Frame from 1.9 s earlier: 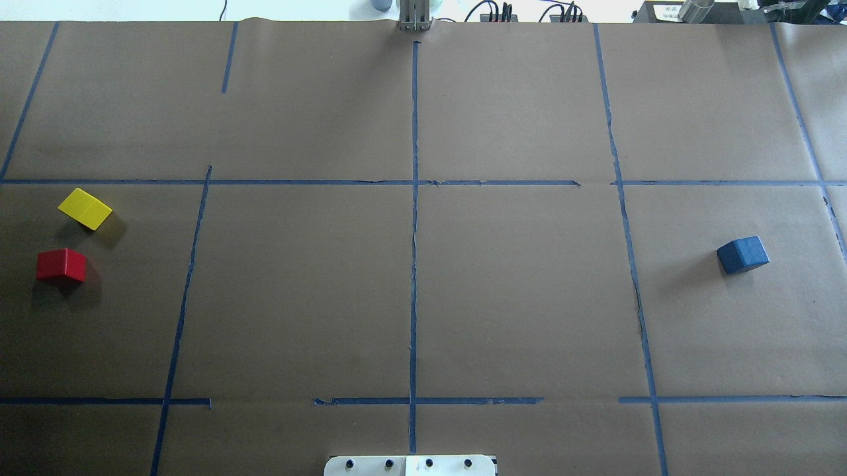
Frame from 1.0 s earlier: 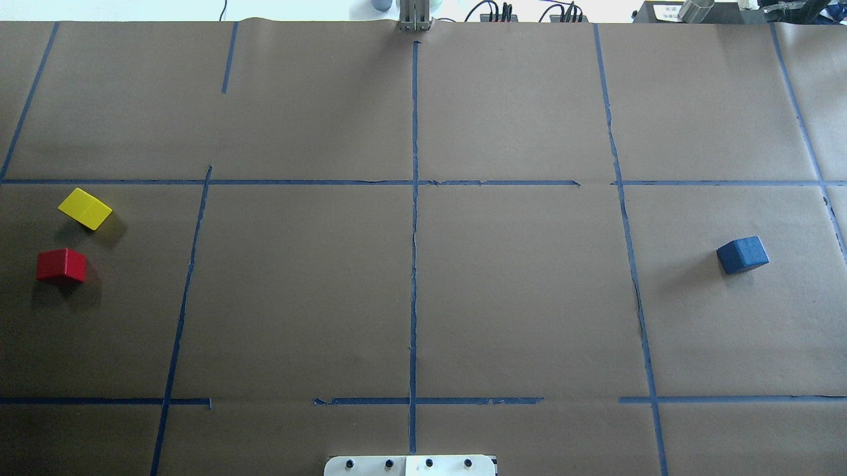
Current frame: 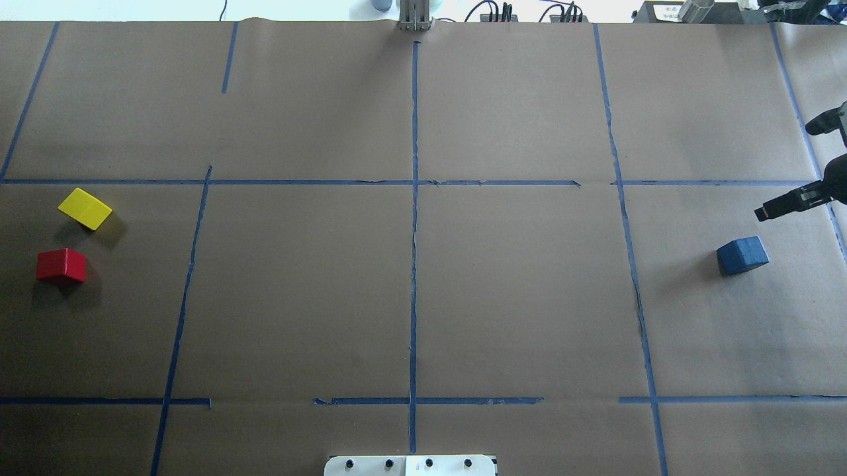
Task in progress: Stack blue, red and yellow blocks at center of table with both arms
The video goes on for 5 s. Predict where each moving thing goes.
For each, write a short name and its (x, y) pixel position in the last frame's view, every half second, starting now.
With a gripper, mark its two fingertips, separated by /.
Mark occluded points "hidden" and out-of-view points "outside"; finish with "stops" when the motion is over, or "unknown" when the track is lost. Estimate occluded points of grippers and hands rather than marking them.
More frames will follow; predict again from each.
blue block: (742, 255) (742, 255) (742, 255) (743, 256) (711, 234) (578, 222) (445, 232) (404, 245) (406, 251) stops
robot's right gripper: (754, 218)/(797, 204) (732, 236)/(774, 223) (726, 252)/(768, 240) (725, 255)/(760, 245) (696, 233)/(721, 227) (555, 212)/(583, 210) (415, 227)/(444, 228) (389, 244)/(418, 245) (394, 249)/(422, 250) (387, 248)/(428, 249) (390, 219)/(441, 219)

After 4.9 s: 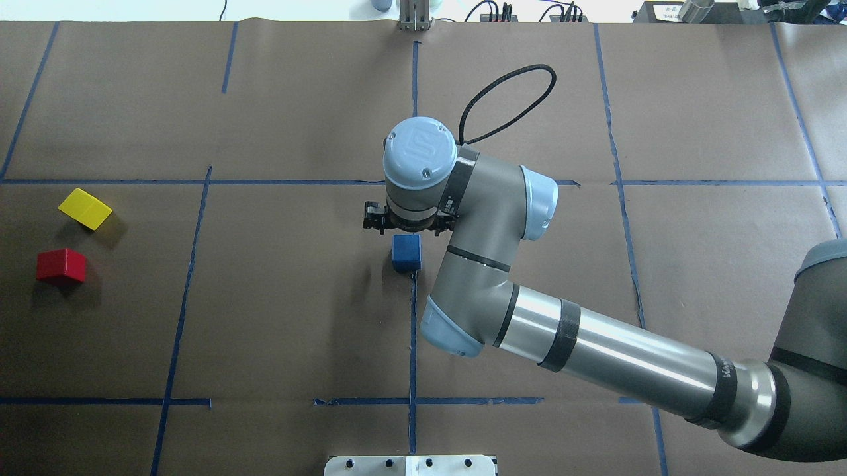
red block: (61, 266) (61, 266) (61, 266) (61, 266) (61, 266) (61, 266) (61, 266) (61, 266) (62, 266) (93, 262) (204, 243)
robot's left gripper: outside outside outside outside outside/(7, 233) (2, 247)/(52, 243) (29, 255)/(78, 250) (38, 269)/(87, 265) (51, 274)/(88, 271) (88, 253)/(117, 252) (198, 224)/(226, 226)
robot's right gripper: (386, 228)/(435, 229) (463, 172)/(514, 167) (656, 126)/(701, 108) outside outside outside stops

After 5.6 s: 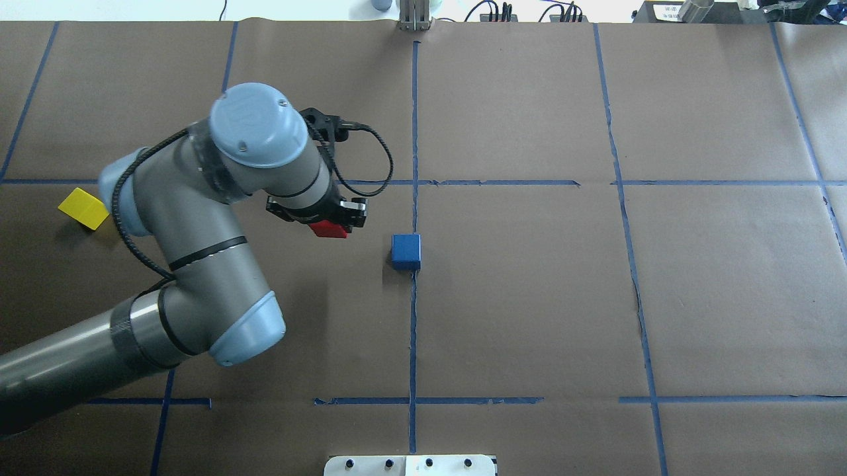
red block: (330, 222) (404, 234) (410, 239) stops
robot's left gripper: (329, 225)/(360, 228) (391, 239)/(421, 241) (396, 246)/(426, 248) (393, 247)/(422, 249) (392, 247)/(421, 249) (392, 248)/(422, 250) (388, 249)/(421, 251) (380, 244)/(429, 247) (346, 216)/(399, 215) (232, 187)/(285, 196) (95, 161)/(139, 180)

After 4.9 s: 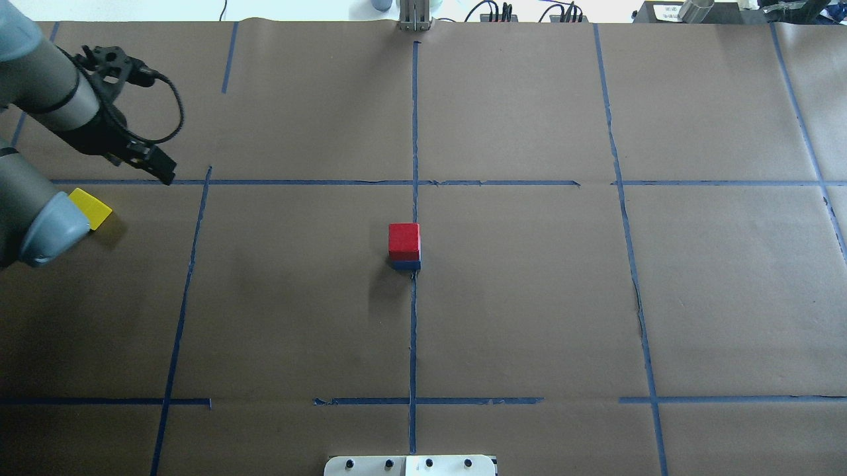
yellow block: (85, 208) (85, 208) (85, 208) (85, 208) (85, 208) (88, 209) (100, 205) (131, 182) (224, 195) (323, 211) (400, 224)
robot's left gripper: (121, 163)/(167, 181) (50, 170)/(87, 193) (45, 180)/(83, 198) (56, 190)/(95, 207) (71, 205)/(108, 222) (77, 214)/(110, 229) (101, 206)/(122, 216) (165, 190)/(191, 193) (251, 204)/(280, 204) (347, 235)/(380, 234) (388, 237)/(420, 236)

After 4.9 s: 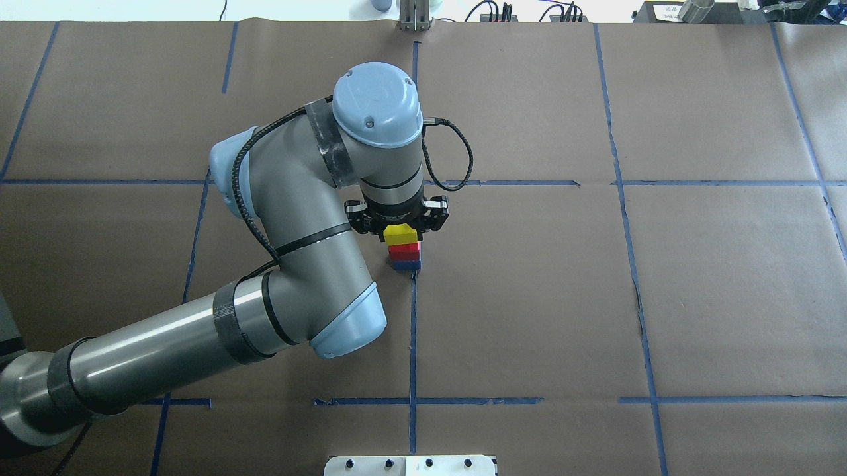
robot's left gripper: (383, 238)/(416, 236) (388, 238)/(420, 237) (386, 240)/(418, 239) (388, 240)/(419, 239) (389, 242)/(420, 241) (390, 243)/(422, 242) (385, 241)/(427, 240) (372, 222)/(429, 220) (261, 202)/(317, 212) (66, 165)/(120, 187) outside

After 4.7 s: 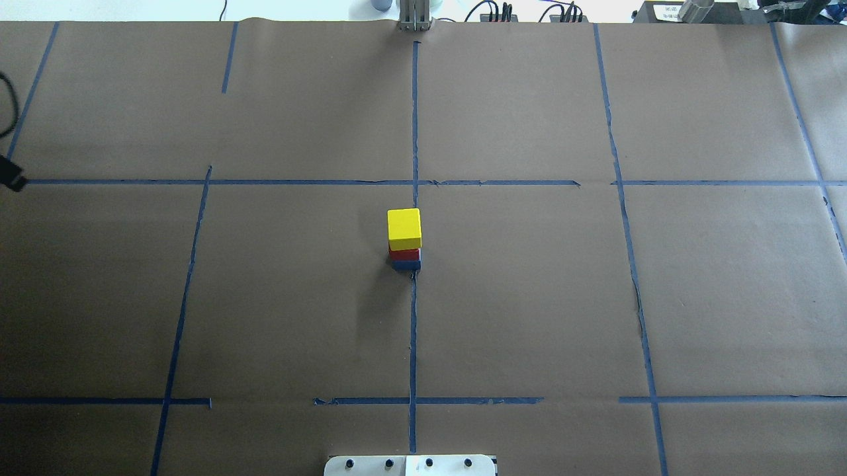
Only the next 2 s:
robot's left gripper: outside/(21, 185) outside outside outside outside

